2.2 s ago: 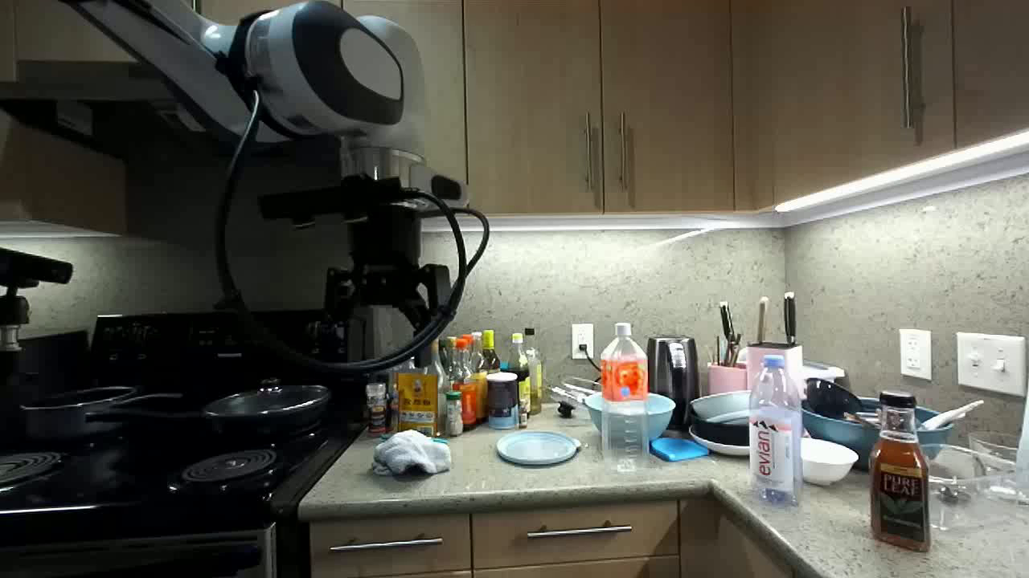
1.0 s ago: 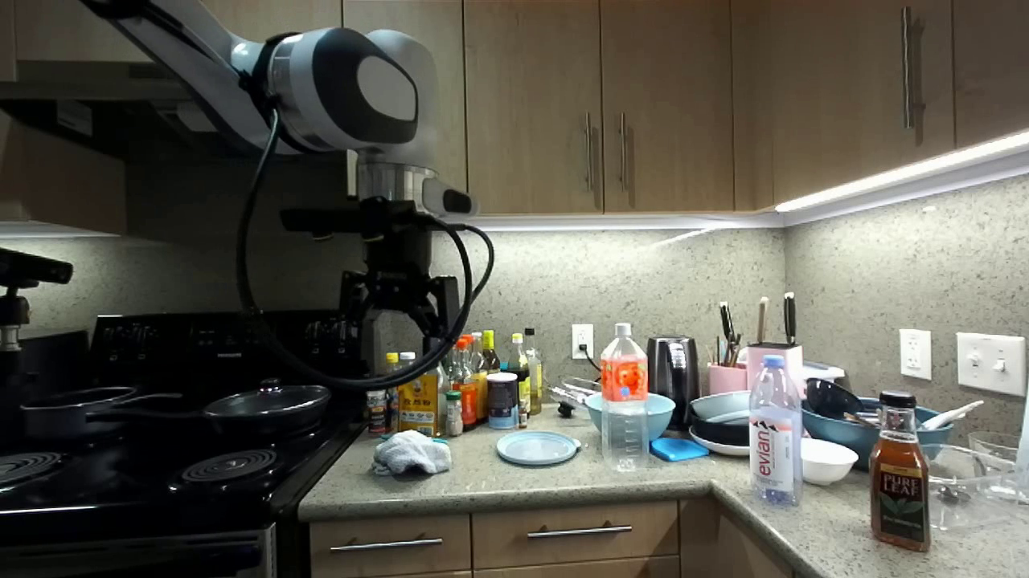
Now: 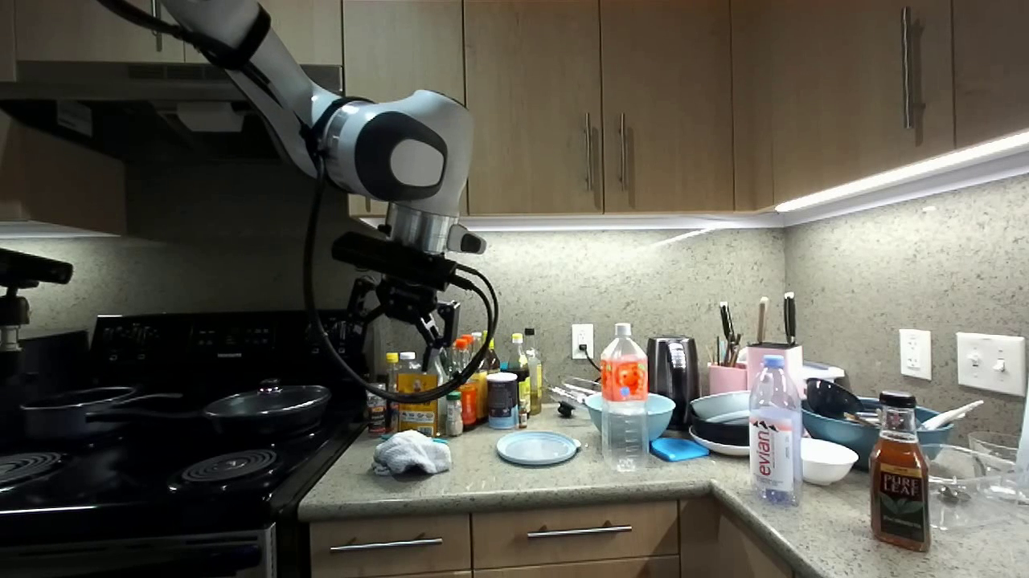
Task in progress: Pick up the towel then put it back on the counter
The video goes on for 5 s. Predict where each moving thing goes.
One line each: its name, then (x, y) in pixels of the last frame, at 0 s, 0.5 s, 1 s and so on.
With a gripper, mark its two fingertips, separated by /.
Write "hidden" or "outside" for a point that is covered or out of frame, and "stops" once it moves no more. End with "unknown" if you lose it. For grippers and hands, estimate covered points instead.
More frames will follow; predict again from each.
gripper: (424, 370)/(368, 352) (405, 398)/(351, 376) (374, 433)/(326, 408) (373, 442)/(329, 417) (380, 443)/(337, 420) (404, 465)/(359, 447) (415, 464)/(371, 448) (444, 450)/(403, 441) (454, 455)/(414, 446) (430, 448)/(392, 432) (423, 448)/(385, 431)

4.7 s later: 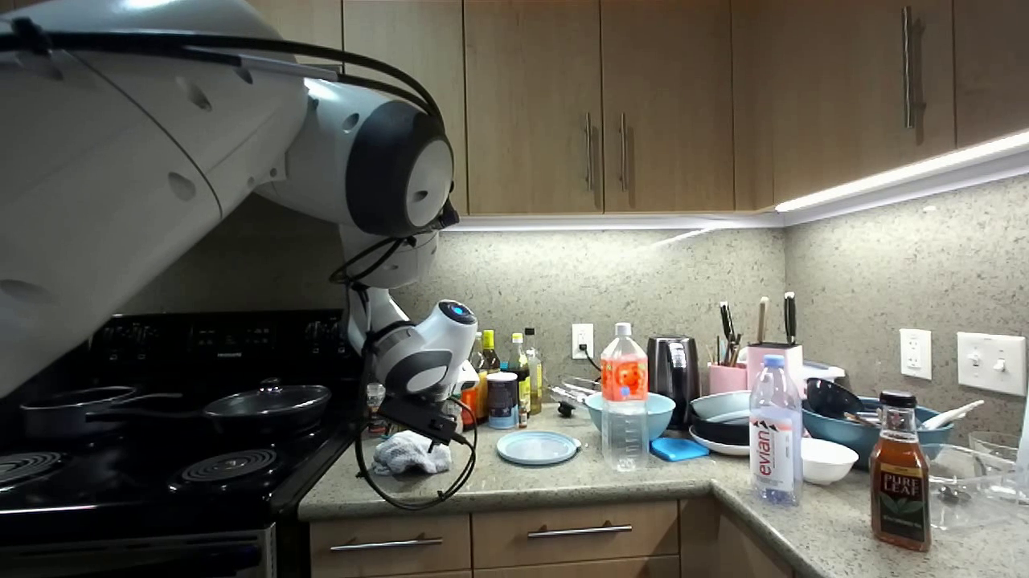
white striped towel: (412, 454) (412, 454) (412, 454) (412, 454) (411, 455) (410, 459) (410, 457) (426, 450) (448, 423) (471, 362) (449, 336)
gripper: (429, 449)/(391, 433) (422, 449)/(386, 431) (418, 450)/(387, 426) (421, 462)/(398, 433) (424, 464)/(402, 435) (407, 473)/(389, 443) (388, 476)/(375, 447) (414, 458)/(402, 449) (439, 427)/(434, 427) (470, 360)/(465, 362) (440, 323)/(435, 324)

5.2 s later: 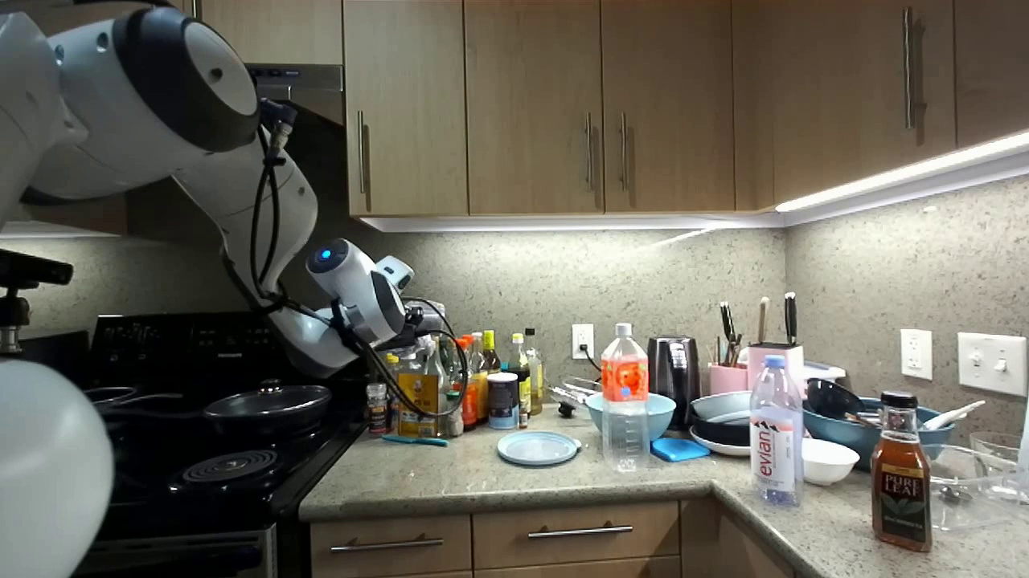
white striped towel: (431, 336) (413, 340) (395, 378) (389, 397) (386, 434) (388, 455) (389, 458) stops
gripper: (411, 332)/(406, 333) (403, 338)/(398, 338) (383, 378)/(378, 378) (386, 385)/(381, 386) (380, 430)/(374, 429) (380, 455)/(375, 454) (380, 455)/(375, 454) (383, 456)/(375, 454) (388, 457)/(370, 452) (399, 457)/(374, 452) (415, 459)/(378, 455)

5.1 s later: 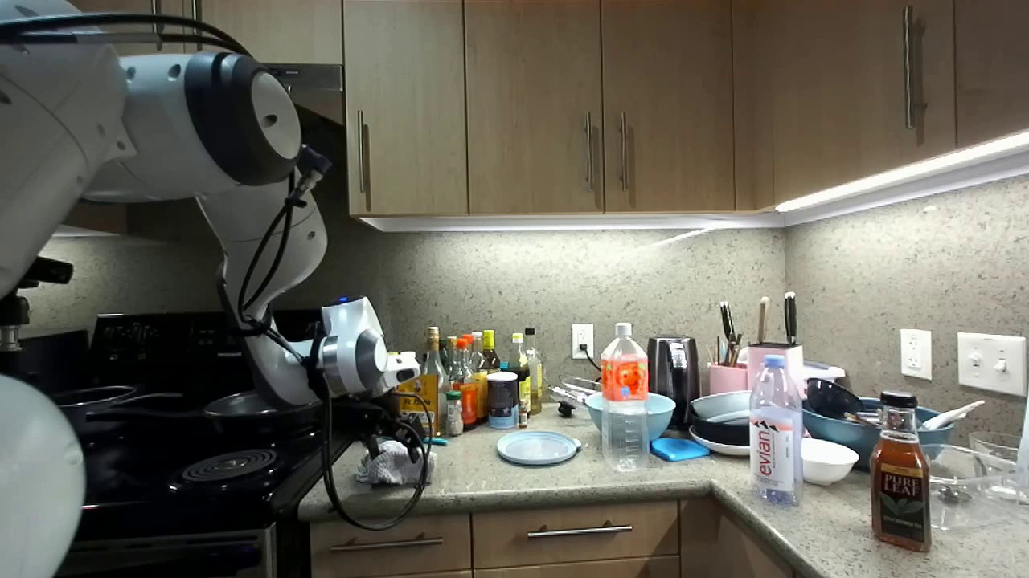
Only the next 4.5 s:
white striped towel: (394, 464) (394, 464) (397, 466) (399, 467) (410, 468) (425, 469) stops
gripper: (415, 460)/(379, 456) (415, 462)/(379, 459) (419, 465)/(383, 462) (419, 465)/(383, 462) (431, 470)/(394, 469) (453, 469)/(417, 474) (455, 467)/(420, 473) (453, 461)/(418, 467) (463, 423)/(430, 433) (465, 403)/(434, 414)

